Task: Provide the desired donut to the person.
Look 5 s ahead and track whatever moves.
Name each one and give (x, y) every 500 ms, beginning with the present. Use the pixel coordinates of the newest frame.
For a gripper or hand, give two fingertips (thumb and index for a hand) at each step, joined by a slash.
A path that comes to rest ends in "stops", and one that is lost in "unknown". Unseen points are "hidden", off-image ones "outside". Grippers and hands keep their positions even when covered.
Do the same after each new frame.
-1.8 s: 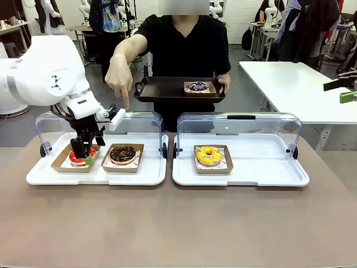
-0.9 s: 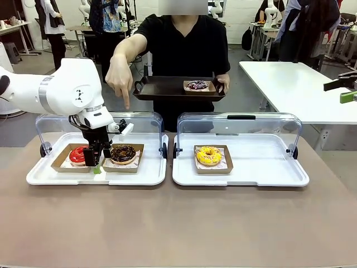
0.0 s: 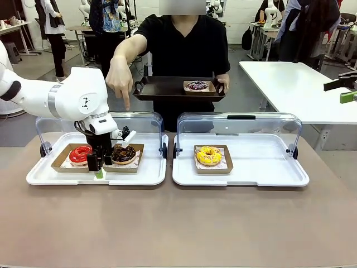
chocolate donut in cardboard box: (123, 157) (122, 158) (122, 159) (119, 157) (114, 144) (112, 115) (110, 104) (110, 104) (110, 104) (110, 104) (121, 86)
black serving tray: (179, 89) (179, 89) (180, 90) (180, 90) (181, 90) (179, 90) (176, 89) (173, 93) (171, 102) stops
purple drizzled donut in cardboard box: (199, 87) (199, 88) (200, 88) (200, 88) (200, 88) (198, 88) (197, 86) (197, 91) (197, 101) stops
hand on the left: (130, 92)/(128, 111) (131, 92)/(129, 111) (131, 90)/(128, 109) (131, 81)/(128, 90) (133, 85)/(134, 91) (135, 82)/(135, 91) (131, 79)/(129, 90) (124, 81)/(121, 92) (118, 87)/(114, 97) stops
hand on the right: (218, 79)/(224, 93) (219, 80)/(225, 93) (219, 80)/(225, 93) (220, 81)/(226, 93) (220, 82)/(226, 94) (219, 81)/(225, 93) (219, 78)/(225, 91) (221, 81)/(225, 95) (225, 89)/(225, 104) stops
robot's left gripper: (103, 178)/(107, 171) (104, 175)/(105, 173) (104, 173)/(104, 173) (103, 168)/(103, 168) (90, 152)/(90, 151) (87, 115)/(88, 115) (84, 110)/(84, 110) (85, 111)/(85, 110) (85, 111)/(85, 110) (85, 111)/(85, 110) (94, 91)/(94, 90)

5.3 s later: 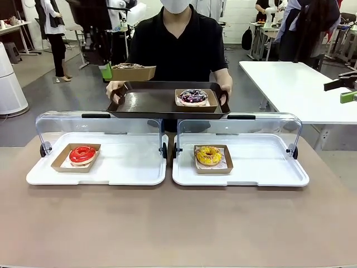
chocolate donut in cardboard box: (130, 73) (136, 84) (138, 93) (139, 97) (137, 99) (134, 99) (133, 98) (140, 95) (148, 91) (158, 90) (192, 90)
black serving tray: (169, 100) (169, 100) (169, 100) (168, 100) (168, 100) (165, 100) (164, 99) (169, 96) (175, 92) (183, 92) (209, 89)
purple drizzled donut in cardboard box: (195, 99) (195, 99) (195, 99) (194, 99) (193, 99) (191, 99) (190, 97) (193, 94) (197, 90) (203, 90) (225, 85)
hand on the left: (115, 87)/(115, 100) (115, 88)/(116, 101) (114, 88)/(116, 102) (114, 89)/(115, 101) (112, 89)/(113, 100) (111, 88)/(110, 99) (111, 87)/(110, 99) (119, 85)/(118, 97) (129, 83)/(127, 94) (138, 84)/(137, 94) (170, 87)/(174, 97)
hand on the right: (222, 88)/(223, 103) (221, 88)/(222, 103) (220, 88)/(222, 103) (219, 88)/(221, 103) (218, 87)/(220, 103) (215, 87)/(217, 102) (214, 86)/(217, 101) (215, 84)/(218, 98) (216, 81)/(219, 94) (220, 82)/(224, 93) (230, 76)/(237, 82)
robot's left gripper: (107, 78)/(107, 78) (118, 90)/(119, 90) (121, 99)/(121, 99) (117, 103)/(125, 94) (116, 101)/(125, 91) (116, 101)/(125, 90) (100, 96)/(112, 83) (49, 125)/(66, 105) (44, 133)/(59, 114) (44, 130)/(59, 111) (5, 105)/(20, 85)

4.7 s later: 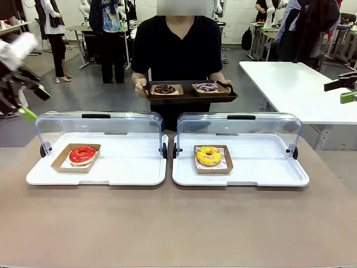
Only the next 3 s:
chocolate donut in cardboard box: (166, 90) (209, 90) (240, 92) (271, 94) (302, 95) (310, 99) (319, 102)
black serving tray: (191, 92) (221, 88) (245, 89) (268, 90) (292, 91) (299, 94) (307, 97)
purple drizzled donut in cardboard box: (209, 89) (236, 82) (252, 82) (269, 83) (286, 83) (293, 86) (301, 89)
hand on the left: (144, 84)/(145, 95) (187, 88)/(193, 98) (224, 92)/(228, 100) (261, 96)/(264, 102) (298, 100)/(299, 104) (308, 103)/(308, 108) (317, 106)/(317, 111)
hand on the right: (225, 82)/(229, 90) (233, 73)/(242, 76) (244, 74)/(250, 77) (256, 75)/(259, 79) (267, 76)/(267, 80) (275, 79)/(274, 82) (283, 82)/(282, 85)
robot's left gripper: (36, 121)/(50, 102) outside/(3, 82) outside outside stops

